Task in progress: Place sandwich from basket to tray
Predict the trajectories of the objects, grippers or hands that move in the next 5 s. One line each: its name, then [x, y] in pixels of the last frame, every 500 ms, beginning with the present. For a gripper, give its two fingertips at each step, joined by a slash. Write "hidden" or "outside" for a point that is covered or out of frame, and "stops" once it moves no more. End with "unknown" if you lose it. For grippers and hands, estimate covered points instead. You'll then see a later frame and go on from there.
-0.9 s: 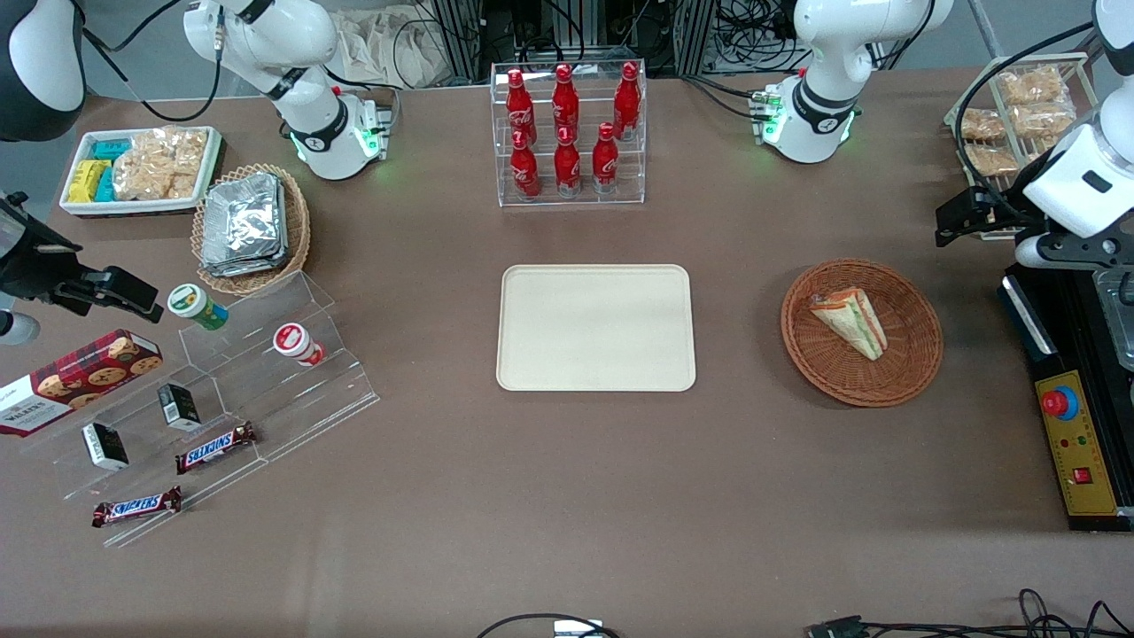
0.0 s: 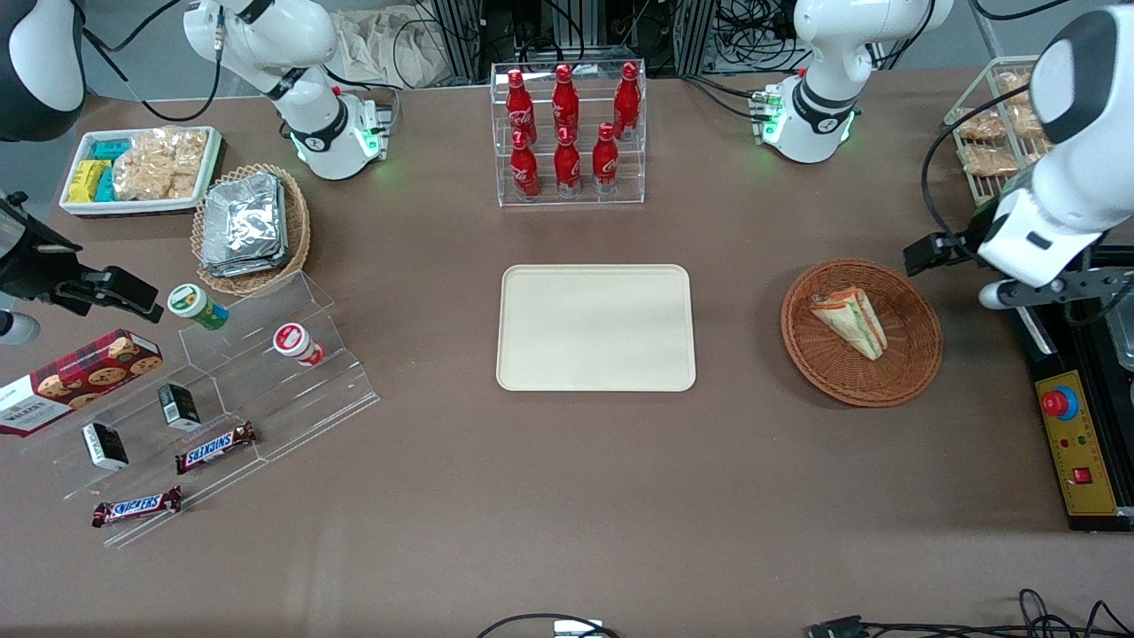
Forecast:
wrapped triangular sandwich: [852, 321] [852, 321] [852, 321] [852, 321] [852, 321] [852, 323] [843, 320] [827, 314] [789, 317] [729, 323] [679, 322]
gripper: [911, 270]/[975, 260] [870, 283]/[920, 265] [867, 289]/[909, 268] [864, 300]/[903, 276] [839, 315]/[875, 290] [833, 321]/[860, 302] [835, 317]/[848, 309] [820, 296]/[829, 294] [787, 287]/[798, 286] [723, 296]/[734, 297] [659, 292]/[670, 293]

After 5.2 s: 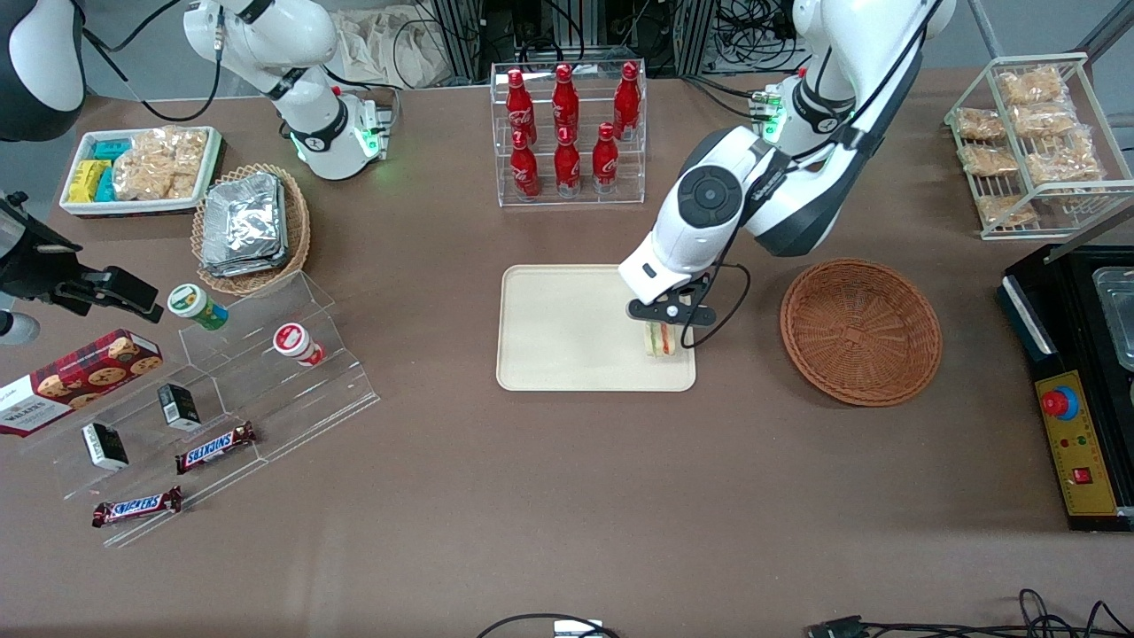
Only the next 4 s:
gripper: [652, 295]/[663, 297] [644, 299]/[654, 301] [642, 298]/[651, 300] [642, 300]/[651, 301] [640, 303]/[661, 306] [634, 304]/[680, 308] [692, 334]/[747, 329] [764, 350]/[823, 338] [835, 328]/[900, 323]

